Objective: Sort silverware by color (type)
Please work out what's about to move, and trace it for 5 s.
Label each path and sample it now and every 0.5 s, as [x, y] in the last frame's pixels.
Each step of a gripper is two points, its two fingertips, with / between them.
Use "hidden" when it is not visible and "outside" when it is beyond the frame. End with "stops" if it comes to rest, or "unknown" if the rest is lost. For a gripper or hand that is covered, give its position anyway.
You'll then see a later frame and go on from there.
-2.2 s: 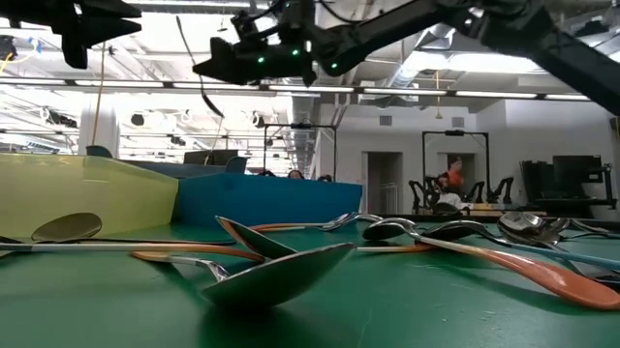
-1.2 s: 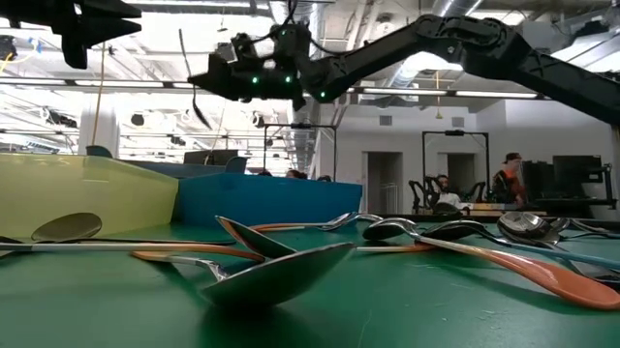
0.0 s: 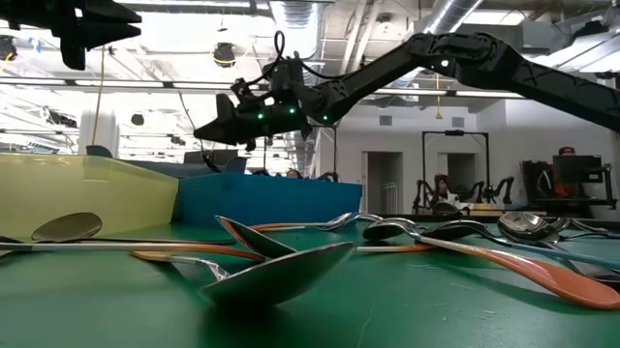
slim gray-handled spoon: [199, 135] [203, 146] [204, 150] hidden hidden hidden hidden hidden hidden hidden hidden
robot's right gripper: [197, 131]/[197, 131] [202, 142]/[203, 143] [201, 143]/[204, 145] [201, 142]/[204, 144] [202, 114]/[208, 120] [290, 33]/[292, 39] [378, 12]/[374, 28] [439, 47]/[443, 60] [336, 139]/[335, 146] [366, 194]/[361, 195] [365, 212]/[360, 211]

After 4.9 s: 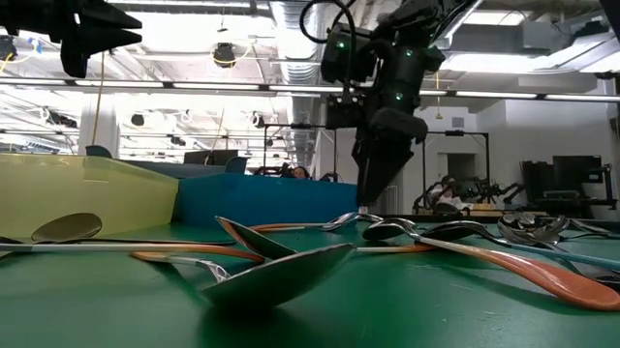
large spoon with orange and white handle: [355, 221] [350, 223] [346, 223] [339, 222] [354, 216] [374, 209] [384, 191] [386, 164] [264, 82] [278, 143] [287, 173]
small orange-handled spoon: [303, 224] [282, 225] [273, 225] [275, 218] [288, 216] [304, 215] [305, 219] [296, 226] [305, 226] stops
robot's right gripper: [365, 207]/[359, 207] [359, 230]/[354, 228] [360, 241]/[359, 236] [359, 239]/[359, 238] [361, 242]/[361, 241] [384, 224]/[383, 224] [415, 194]/[414, 194] [394, 167]/[394, 167] [271, 101]/[271, 101] [280, 160]/[280, 160] [297, 192]/[297, 192]

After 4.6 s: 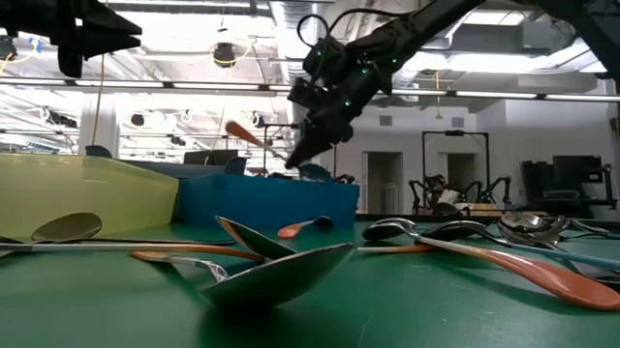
large spoon with orange and white handle: [281, 156] [289, 177] hidden hidden hidden hidden hidden hidden hidden hidden hidden
robot's left gripper: [142, 43]/[143, 34] [142, 43]/[143, 34] [142, 44]/[143, 35] [143, 40]/[143, 31] [143, 10]/outside outside outside outside [140, 3]/outside outside outside
robot's right gripper: [288, 167]/[288, 167] [297, 195]/[297, 195] [296, 193]/[296, 192] [304, 131]/[302, 134] [352, 84]/[345, 95] [368, 42]/[360, 58] outside/[359, 9] outside outside outside [133, 50]/[149, 66]

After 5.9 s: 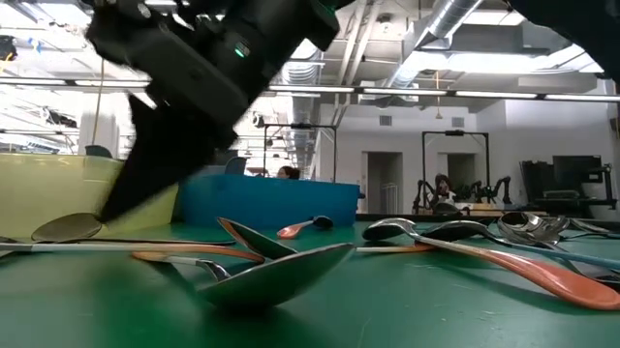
black-handled spoon: [126, 236] [134, 235] [141, 235] [171, 235] [225, 234] stops
plain steel spoon: [3, 248] [14, 248] [24, 247] [46, 248] [79, 250] stops
robot's right gripper: [102, 213]/[116, 209] [124, 249]/[135, 243] [186, 264]/[186, 264] [245, 245]/[245, 245] [306, 203]/[306, 203] [448, 162]/[441, 157] [585, 143]/[583, 142] outside outside outside outside

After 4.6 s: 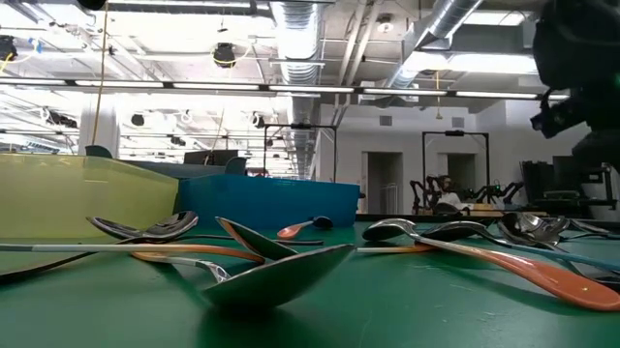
dark metal spoon: [591, 229] [591, 229] [591, 229] [591, 229] [591, 229] [590, 230] [586, 237] [583, 242] stops
robot's right gripper: outside outside outside outside outside outside [566, 219]/[567, 219] [505, 187]/[512, 184] [534, 168]/[538, 161] [577, 215]/[574, 196] [610, 245]/[601, 231]

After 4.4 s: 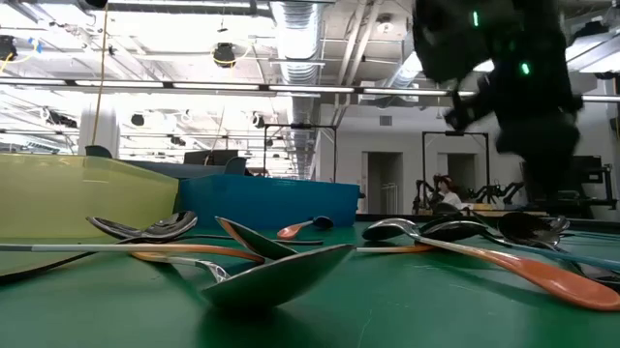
dark metal spoon: [583, 242] [583, 242] [583, 242] [575, 235] [501, 187] [369, 131] [240, 98] [172, 119] [105, 140] hidden hidden
robot's right gripper: [557, 198]/[557, 180] [606, 234]/[596, 219] outside/[615, 250] [609, 252]/[609, 252] [519, 195]/[519, 195] [333, 99]/[333, 99] [198, 81]/[198, 81] [94, 101]/[94, 101] [102, 136]/[104, 138] [99, 141]/[116, 152] [149, 90]/[168, 103]

